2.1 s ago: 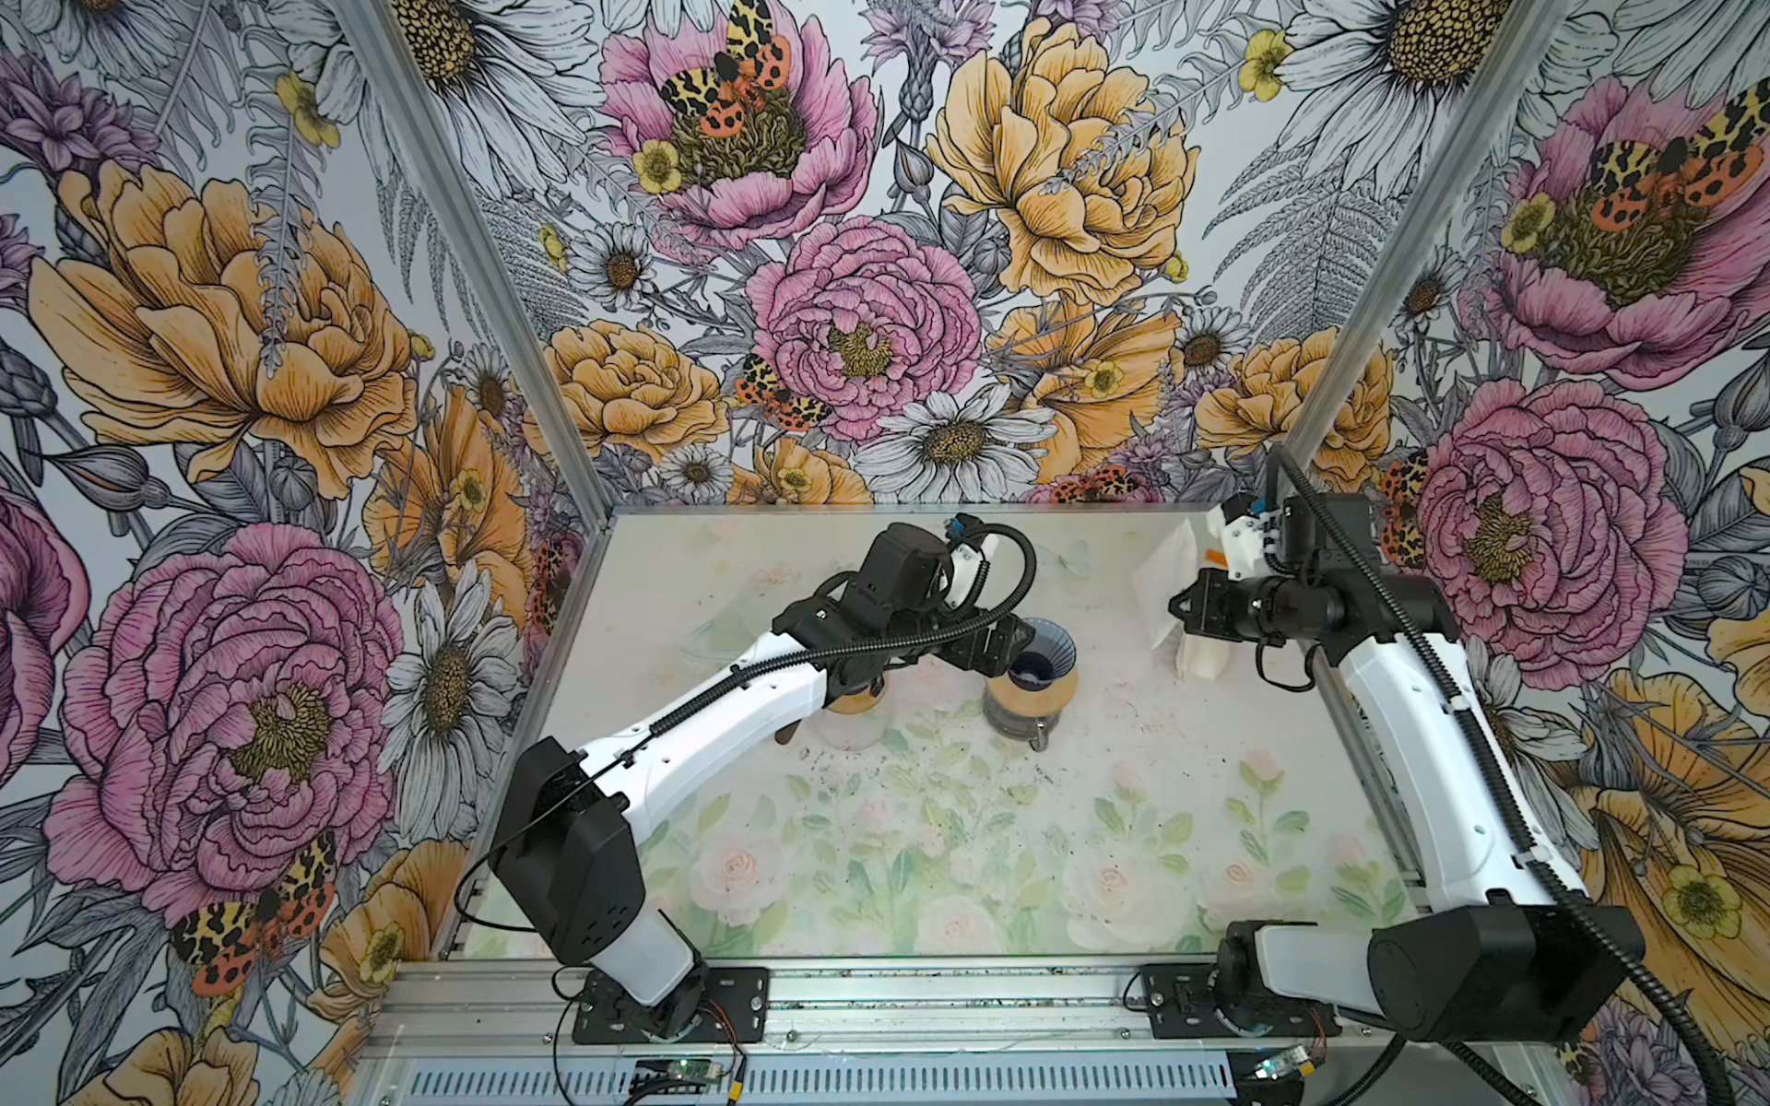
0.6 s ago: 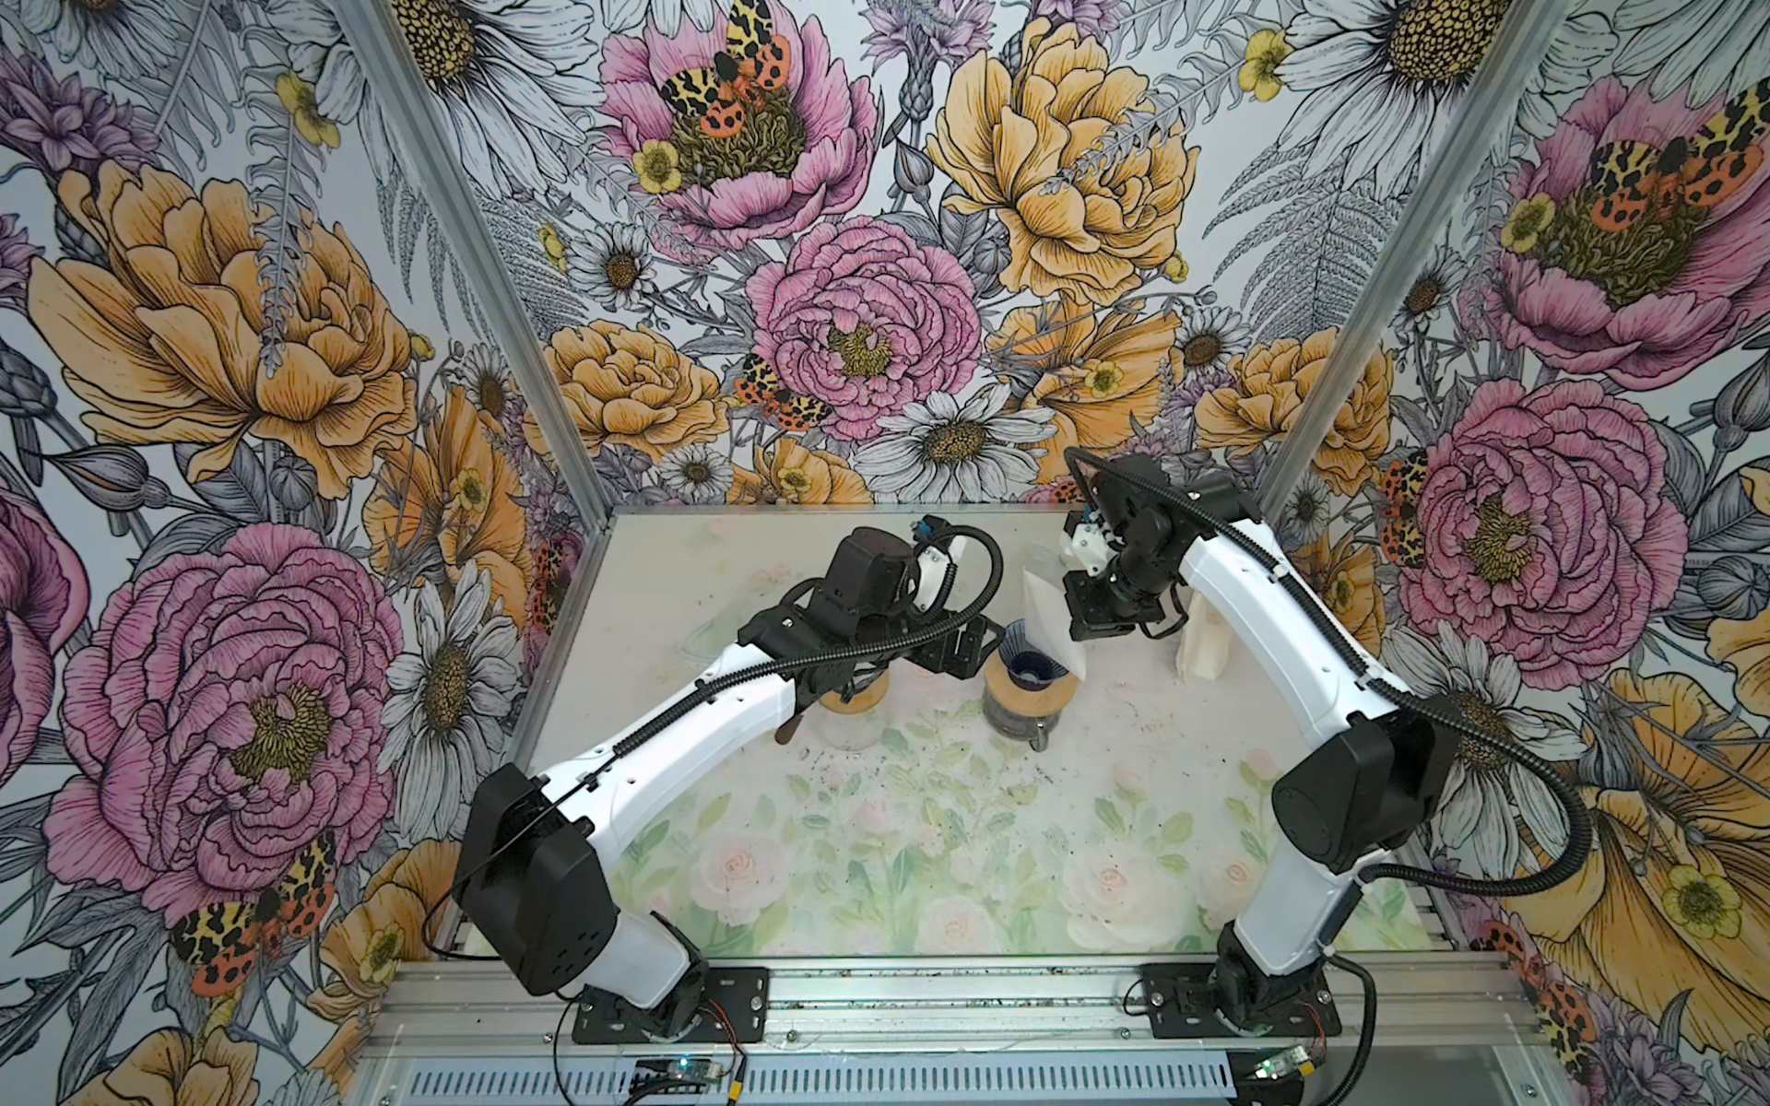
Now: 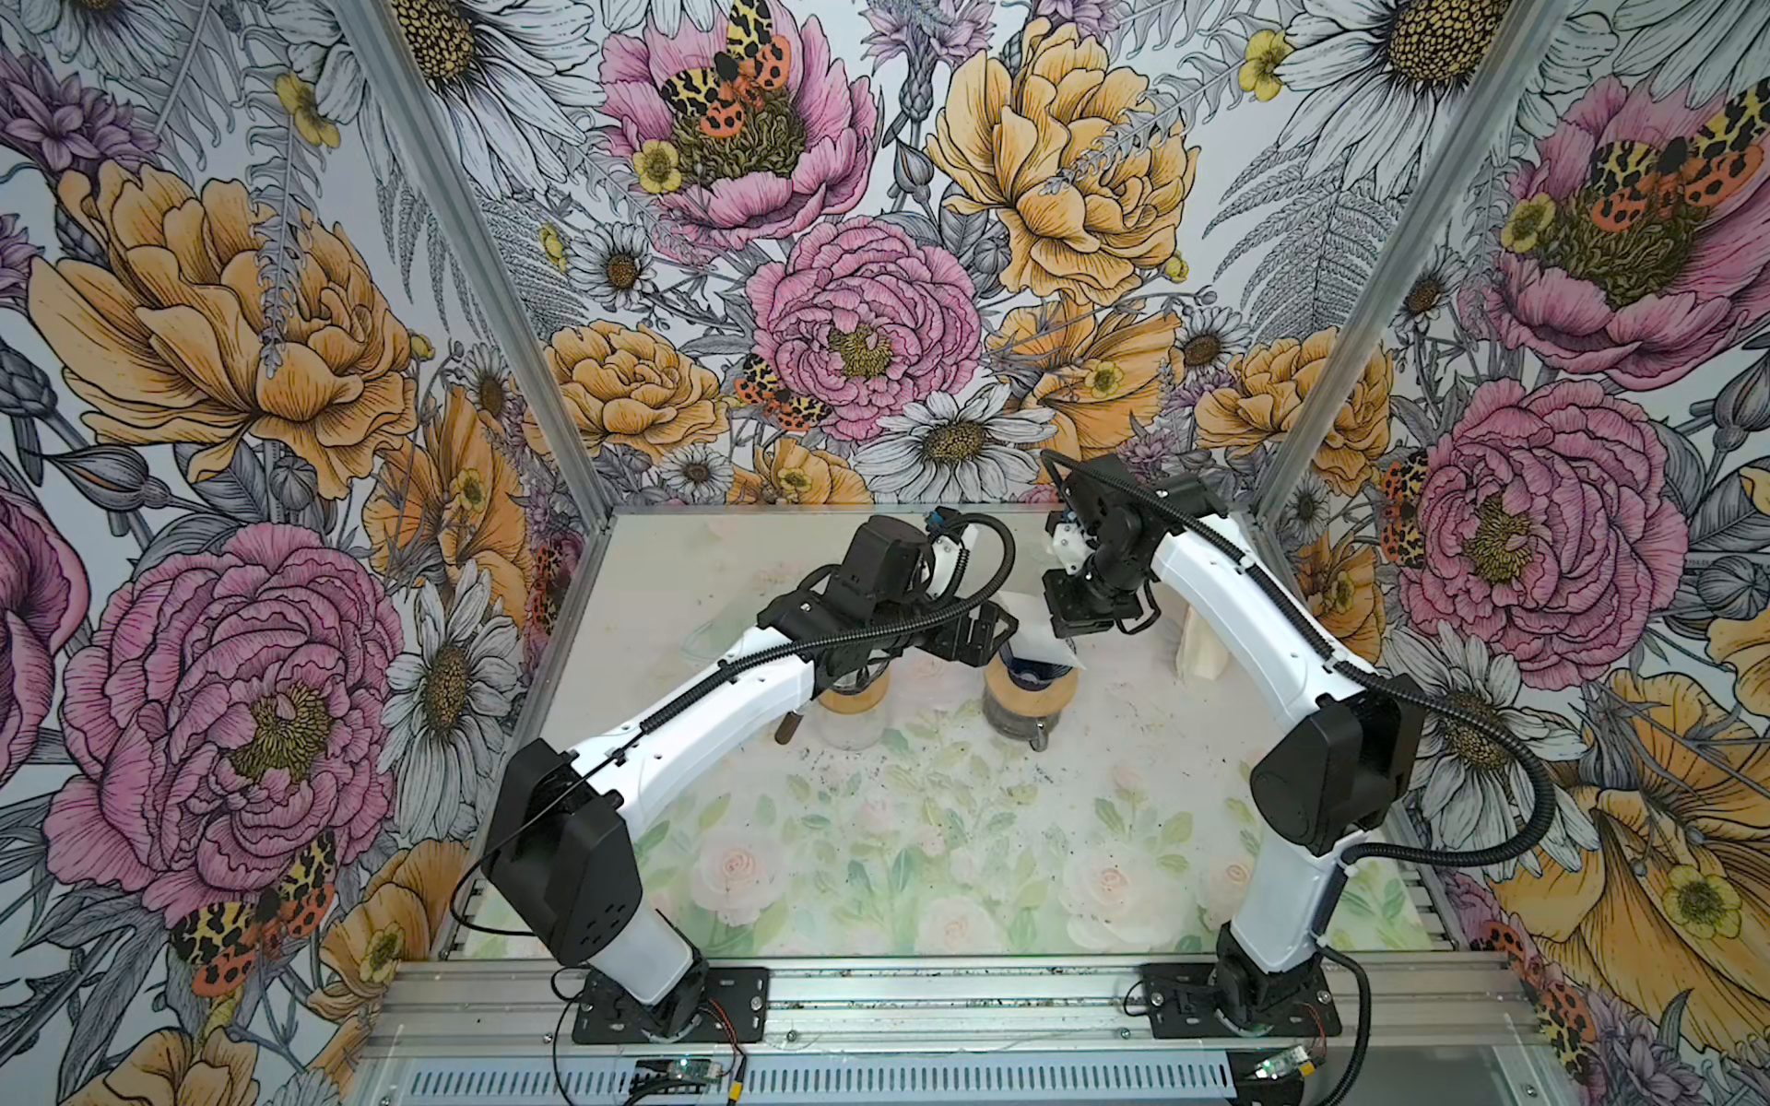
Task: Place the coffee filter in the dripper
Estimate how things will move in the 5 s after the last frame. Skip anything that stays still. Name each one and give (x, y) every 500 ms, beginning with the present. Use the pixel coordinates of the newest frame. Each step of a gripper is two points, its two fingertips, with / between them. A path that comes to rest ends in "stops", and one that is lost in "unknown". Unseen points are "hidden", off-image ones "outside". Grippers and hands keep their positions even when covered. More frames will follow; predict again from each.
robot's left gripper: (952, 604)/(1014, 626) (962, 605)/(1019, 619) (978, 613)/(1021, 621) (991, 630)/(1024, 635) (998, 631)/(1020, 634) (1001, 631)/(1014, 633) (1003, 633)/(1012, 634) (1002, 624)/(1018, 625) (995, 629)/(1014, 632) stops

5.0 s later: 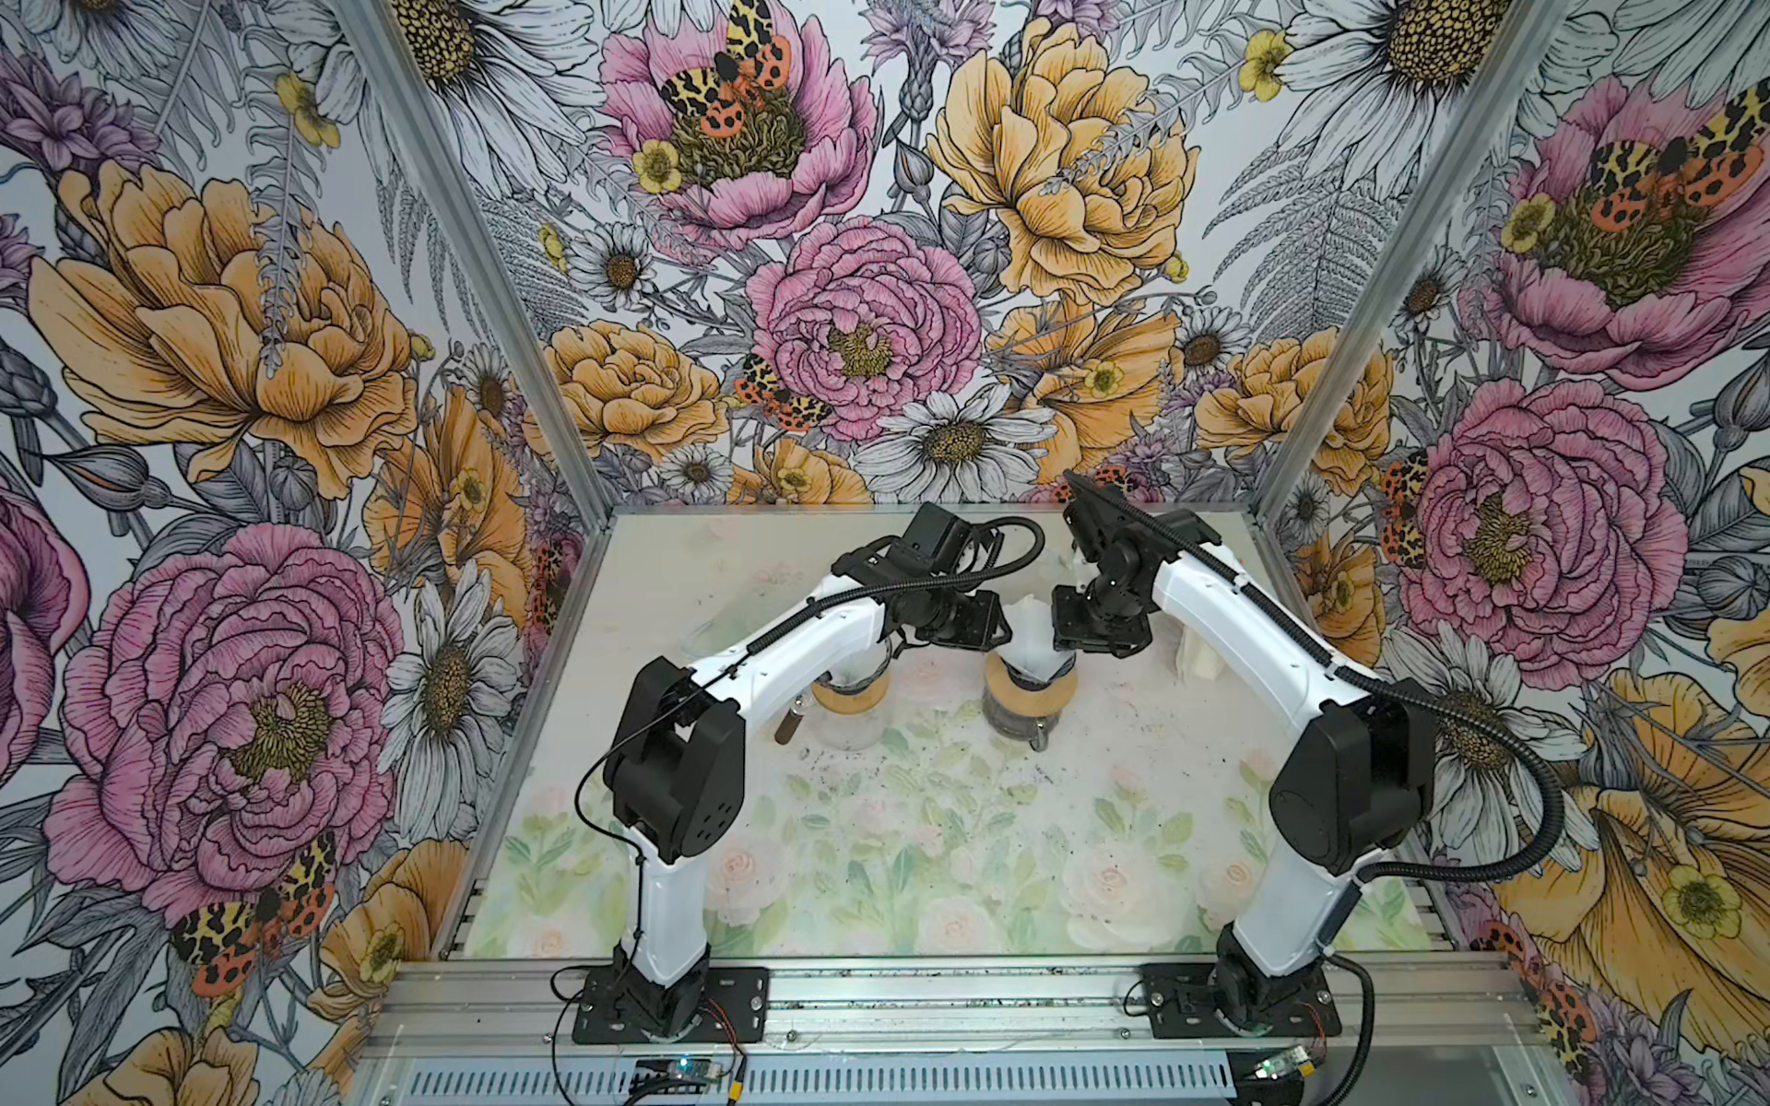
robot's left gripper: (992, 635)/(1009, 637) (992, 637)/(1009, 639) (992, 638)/(1009, 640) (992, 638)/(1009, 640) (992, 639)/(1009, 640) (992, 639)/(1009, 640) (989, 639)/(1011, 641) (983, 631)/(1015, 634) (971, 597)/(1015, 603) (916, 560)/(982, 579) (763, 573)/(841, 585)
robot's right gripper: (1057, 645)/(1085, 647) (1054, 652)/(1081, 654) (1051, 658)/(1078, 660) (1047, 658)/(1074, 660) (1061, 642)/(1089, 646) (1063, 646)/(1091, 650) (1063, 647)/(1090, 651) (1062, 645)/(1090, 648) (1068, 616)/(1099, 620) (1087, 588)/(1139, 596) (1137, 581)/(1213, 602)

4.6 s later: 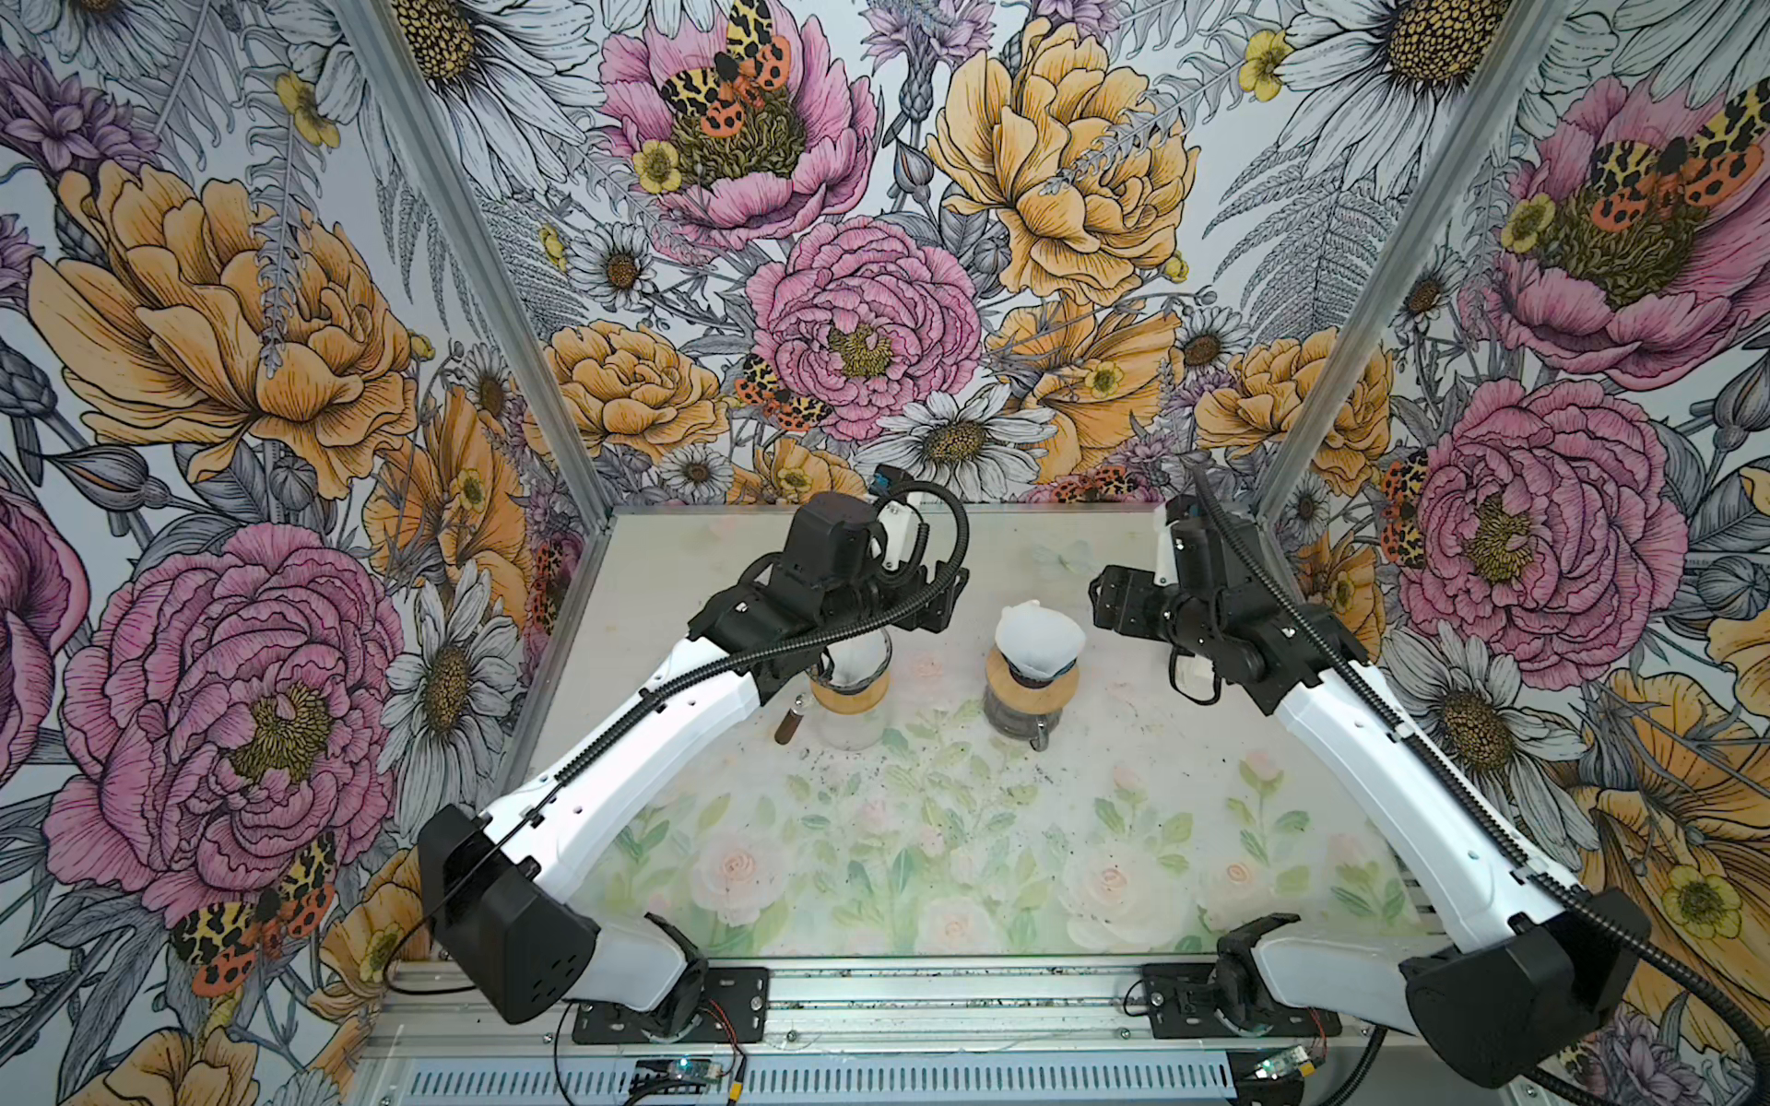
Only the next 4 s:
robot's left gripper: (894, 553)/(964, 575) (728, 592)/(807, 598) (612, 703)/(690, 674) (615, 705)/(688, 678) (609, 680)/(680, 654) (639, 665)/(707, 647) (645, 652)/(714, 636) (654, 647)/(723, 633) (659, 646)/(728, 634)
robot's right gripper: (1093, 587)/(1155, 597) (1148, 588)/(1225, 610) (1160, 643)/(1236, 660) (1141, 648)/(1215, 657) stops

